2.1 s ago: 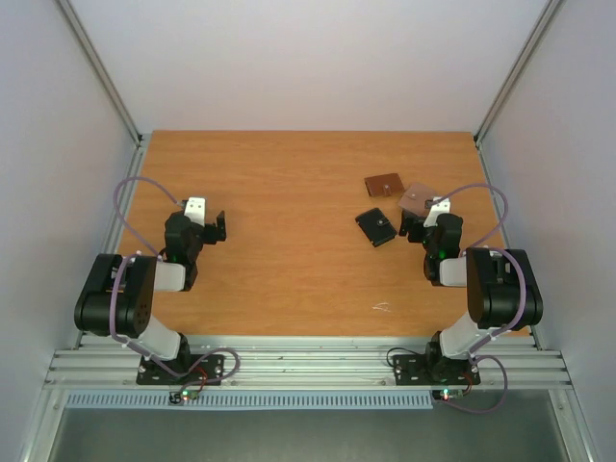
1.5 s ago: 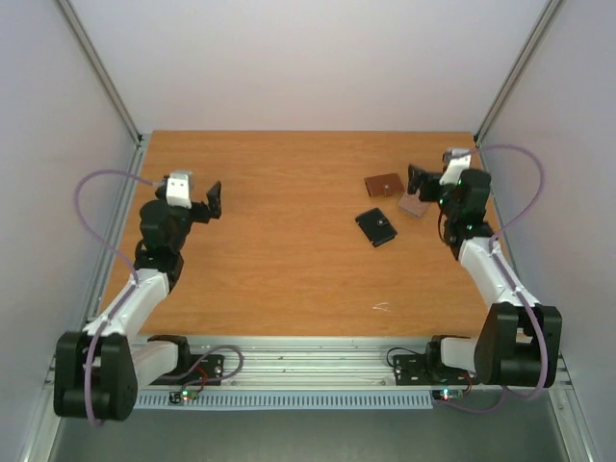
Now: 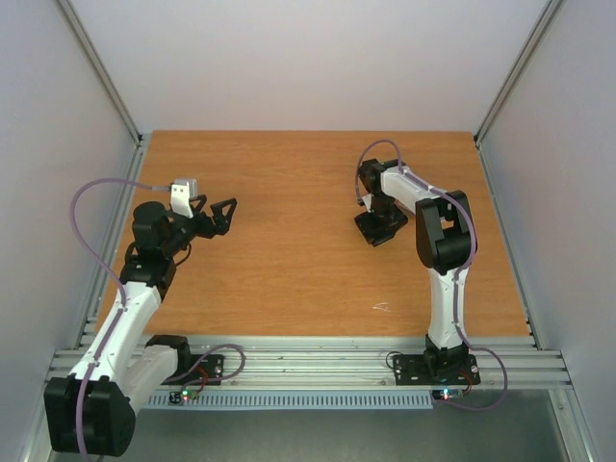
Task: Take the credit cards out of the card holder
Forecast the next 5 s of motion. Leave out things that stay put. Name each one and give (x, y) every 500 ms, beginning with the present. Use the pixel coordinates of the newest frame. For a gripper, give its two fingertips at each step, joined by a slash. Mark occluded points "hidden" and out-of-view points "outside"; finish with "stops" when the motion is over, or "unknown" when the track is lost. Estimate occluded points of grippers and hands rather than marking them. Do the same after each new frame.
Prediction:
black card holder: (375, 227) (370, 220) (291, 153) (261, 154) (274, 177) (286, 200) (285, 198) (277, 185) (262, 170) (258, 171) (257, 172)
robot's left gripper: (207, 196)/(236, 201) (221, 195)/(248, 204) (261, 158)/(281, 171) (262, 154)/(263, 154) (269, 177)/(272, 180) (278, 195)/(280, 199) (277, 192)/(280, 202) (274, 191)/(275, 193) (256, 174)/(258, 176) stops
robot's right gripper: (371, 242)/(389, 225) (366, 233)/(380, 220) (293, 180)/(308, 160) (265, 181)/(278, 159) (307, 185)/(322, 141) (294, 203)/(292, 171) (289, 190)/(289, 188) (290, 173)/(290, 170) (288, 168)/(300, 146) (262, 177)/(268, 163) (266, 170)/(268, 167)

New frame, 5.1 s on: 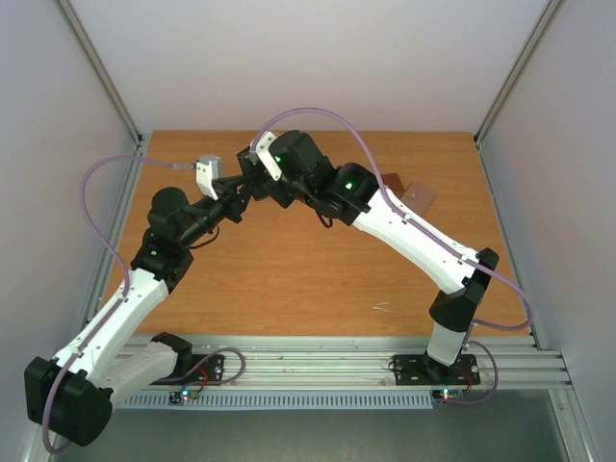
black card holder: (257, 172) (274, 180) (288, 199) (297, 225) (306, 216) (302, 196) (290, 188) (286, 192) (286, 201) (286, 210) (272, 209)
robot's left gripper: (256, 176)/(258, 176) (265, 184)/(267, 185) (283, 203)/(284, 205) (288, 226)/(288, 229) (286, 212)/(288, 227) (263, 196)/(286, 218) (266, 197)/(288, 219) (272, 197)/(283, 206) (283, 211)/(283, 211) (285, 217)/(285, 217) (278, 210)/(278, 210)
robot's right gripper: (271, 165)/(271, 165) (306, 164)/(311, 156) (312, 200)/(321, 181) (312, 231)/(318, 202) (298, 224)/(298, 220) (316, 194)/(319, 191) (305, 188)/(308, 185) (290, 198)/(292, 195) (310, 210)/(319, 191) (307, 223)/(313, 202) (310, 218)/(313, 196)

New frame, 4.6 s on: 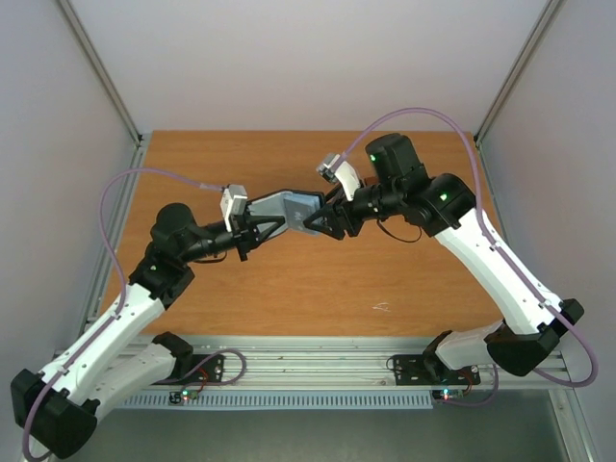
black card holder: (285, 212) (268, 208) (260, 207) (261, 209) (266, 212) (270, 211) (273, 209) (273, 205) (275, 203) (278, 204) (280, 204)
robot's left gripper: (283, 216)/(283, 216) (277, 209)/(277, 209) (254, 207)/(254, 207) (252, 211)/(253, 211) (258, 212)/(258, 212) (261, 213)/(261, 213) (263, 214)/(263, 214) (267, 213)/(267, 213) (269, 212)/(270, 212) (272, 214)/(272, 214) (275, 214)/(275, 214)
robot's right gripper: (307, 226)/(312, 202) (306, 220)/(310, 197) (277, 223)/(287, 195) (283, 216)/(286, 203) (288, 216)/(290, 206) (294, 221)/(297, 208) (297, 216)/(301, 204) (293, 211)/(300, 195) (292, 206)/(297, 191) (303, 203)/(308, 187) (308, 204)/(314, 188)

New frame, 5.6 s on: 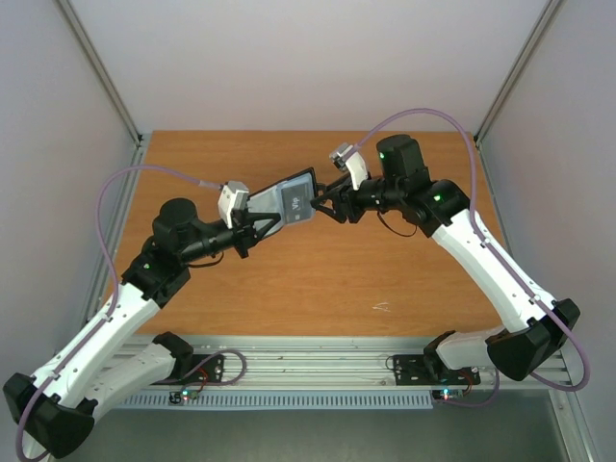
robot's right gripper: (313, 205)/(320, 186) (314, 203)/(324, 180) (315, 217)/(323, 190) (322, 219)/(330, 192) (328, 211)/(336, 190) (306, 194)/(316, 180) (303, 195)/(312, 184) (300, 202)/(309, 192) (300, 203)/(309, 191) (296, 207)/(305, 193) (286, 214)/(290, 199)

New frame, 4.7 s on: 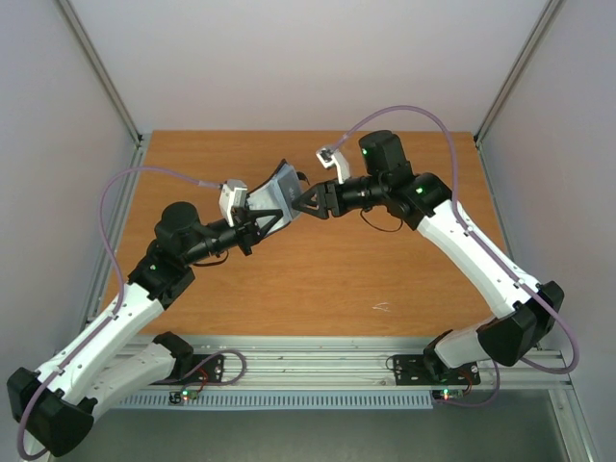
robot's right gripper: (293, 209)/(300, 195) (289, 217)/(292, 201) (303, 212)/(311, 192) (301, 214)/(308, 194) (300, 212)/(303, 201) (291, 229)/(292, 211) (292, 223)/(291, 210) (291, 216)/(291, 208) (270, 243)/(277, 218) (275, 230)/(283, 206) (268, 238)/(277, 207)

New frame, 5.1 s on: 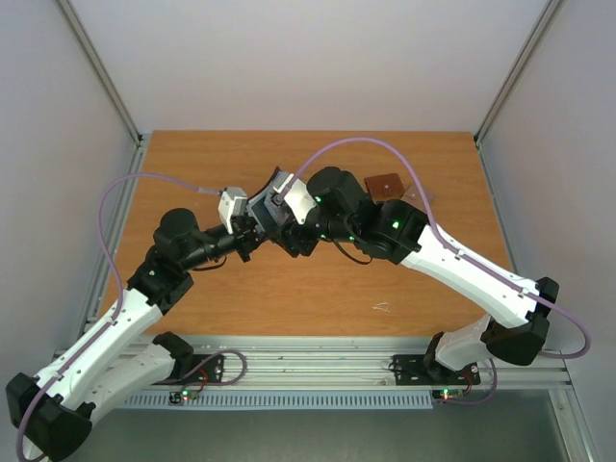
black card holder: (272, 205) (272, 203) (289, 202) (311, 201) (299, 205) (285, 204) (284, 205) (279, 203) (274, 201) (269, 202) (263, 203)
robot's left gripper: (280, 217)/(280, 217) (280, 216)/(280, 216) (282, 219)/(283, 219) (286, 220)/(290, 237) (281, 207)/(293, 239) (273, 203)/(292, 227) (262, 196)/(284, 214) (262, 192)/(280, 208) (255, 192)/(273, 199) (255, 191)/(267, 196) (260, 195)/(261, 195)
robot's right gripper: (267, 238)/(276, 207) (275, 224)/(285, 200) (288, 207)/(288, 207) (311, 205)/(311, 205) (298, 205)/(298, 205) (295, 204)/(295, 204) (292, 207)/(292, 207) (283, 207)/(283, 207) (276, 208)/(276, 208) (275, 203)/(275, 203) (281, 197)/(281, 197)

